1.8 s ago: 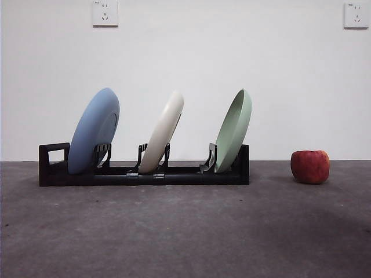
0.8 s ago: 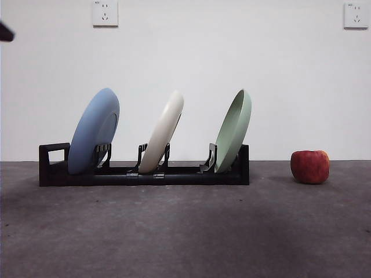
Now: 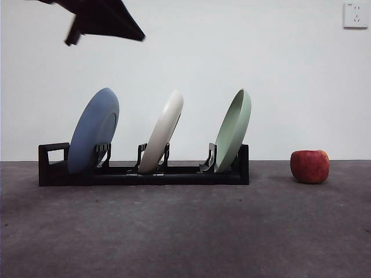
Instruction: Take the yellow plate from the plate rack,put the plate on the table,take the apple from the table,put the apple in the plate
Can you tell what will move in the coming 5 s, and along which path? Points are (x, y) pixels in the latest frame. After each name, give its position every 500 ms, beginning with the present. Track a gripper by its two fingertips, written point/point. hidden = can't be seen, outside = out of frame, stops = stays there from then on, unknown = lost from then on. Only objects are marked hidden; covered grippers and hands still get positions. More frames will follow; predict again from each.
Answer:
pale cream plate: (162, 132) (162, 132) (162, 132) (163, 126) (166, 112) (177, 14) (142, 23) (134, 128) (150, 209) (148, 219) (148, 219)
left gripper: (143, 40)/(145, 37) (156, 92)/(178, 78) (163, 117)/(191, 106) (171, 103)/(185, 101) (173, 87)/(180, 87) outside outside (121, 106)/(125, 115) (146, 217)/(147, 229) (175, 178)/(210, 179) (205, 114)/(281, 104)

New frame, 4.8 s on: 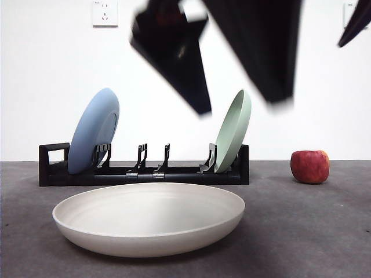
red apple: (310, 167) (310, 167) (310, 167) (312, 162) (332, 82) (274, 39) (155, 172) (150, 190) (144, 192) stops
right gripper: (339, 46)/(370, 67) (307, 97)/(360, 114) (287, 149)/(333, 158) (291, 163)/(331, 168) (307, 86)/(352, 89) (241, 35)/(299, 55) (119, 173)/(183, 176) (115, 193)/(179, 195) (117, 203)/(187, 208) (148, 106)/(220, 132) (214, 5)/(277, 50)

